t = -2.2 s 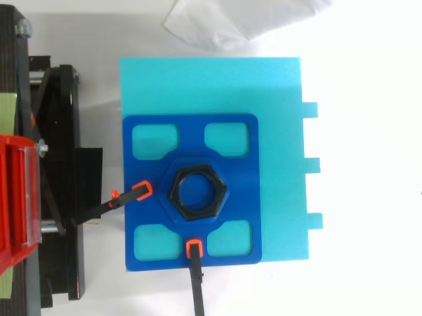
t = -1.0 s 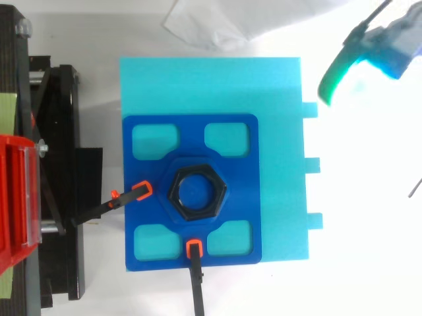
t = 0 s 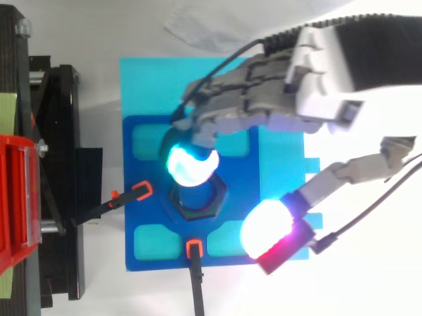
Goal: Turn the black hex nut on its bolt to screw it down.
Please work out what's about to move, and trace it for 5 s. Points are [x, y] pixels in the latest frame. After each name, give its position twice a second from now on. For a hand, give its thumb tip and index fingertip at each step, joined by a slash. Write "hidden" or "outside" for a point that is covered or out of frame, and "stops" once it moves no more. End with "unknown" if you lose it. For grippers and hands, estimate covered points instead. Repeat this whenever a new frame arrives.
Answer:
five-fingered robot hand: [258, 238]/[187, 172] [218, 244]/[146, 174] [209, 267]/[143, 196] [202, 276]/[147, 210] [195, 273]/[144, 211] [189, 272]/[145, 211] [187, 272]/[146, 213] [188, 270]/[148, 211] [191, 254]/[151, 197] [198, 223]/[159, 169] [193, 228]/[146, 168]

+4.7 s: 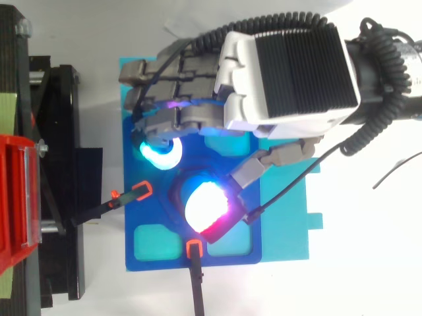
five-fingered robot hand: [201, 211]/[162, 158] [189, 236]/[138, 172] [175, 293]/[123, 228] [171, 307]/[122, 241] [180, 296]/[133, 235] [185, 286]/[140, 228] [192, 270]/[147, 214] [200, 256]/[152, 203] [209, 226]/[162, 174] [211, 234]/[159, 178] [206, 275]/[144, 214]

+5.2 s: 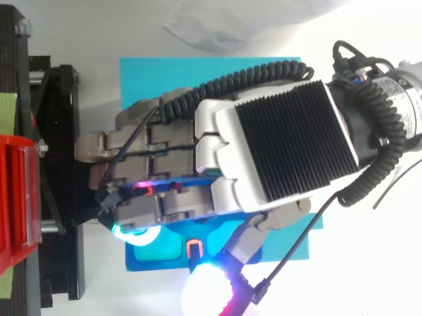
five-fingered robot hand: [203, 298]/[136, 234] [200, 304]/[138, 241] [198, 300]/[141, 238] [196, 294]/[142, 232] [197, 285]/[145, 224] [202, 264]/[151, 205] [208, 240]/[158, 184] [218, 213]/[169, 159] [214, 226]/[160, 168] [198, 265]/[136, 199] [196, 290]/[145, 228]

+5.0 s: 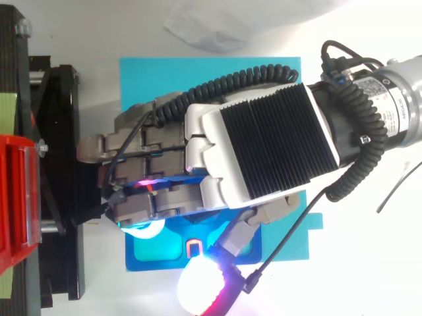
five-fingered robot hand: [196, 290]/[145, 228] [200, 278]/[152, 219] [207, 257]/[155, 199] [215, 241]/[160, 185] [224, 231]/[167, 176] [198, 266]/[136, 202] [180, 312]/[127, 253] [184, 307]/[133, 248] [188, 301]/[139, 243] [192, 292]/[145, 235] [199, 277]/[151, 222]

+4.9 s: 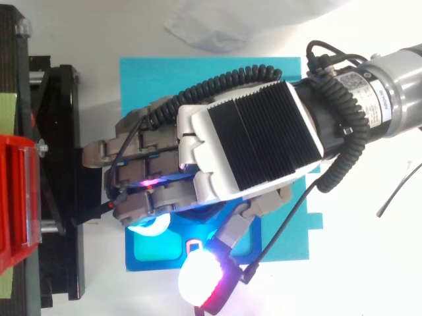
five-fingered robot hand: [196, 282]/[150, 226] [210, 257]/[156, 208] [220, 228]/[164, 180] [227, 215]/[170, 163] [214, 252]/[146, 198] [204, 290]/[123, 238] [204, 288]/[139, 238] [212, 276]/[150, 228] [215, 271]/[154, 224] [212, 271]/[148, 223] [228, 238]/[155, 194]

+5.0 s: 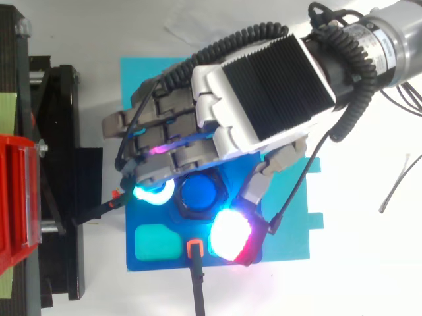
five-fingered robot hand: [228, 238]/[155, 194] [241, 196]/[171, 153] [232, 233]/[151, 186] [220, 282]/[136, 233] [219, 282]/[140, 240] [218, 257]/[139, 229] [222, 247]/[144, 220] [228, 240]/[151, 207] [234, 233]/[158, 194] [245, 214]/[168, 173] [246, 220]/[164, 180]

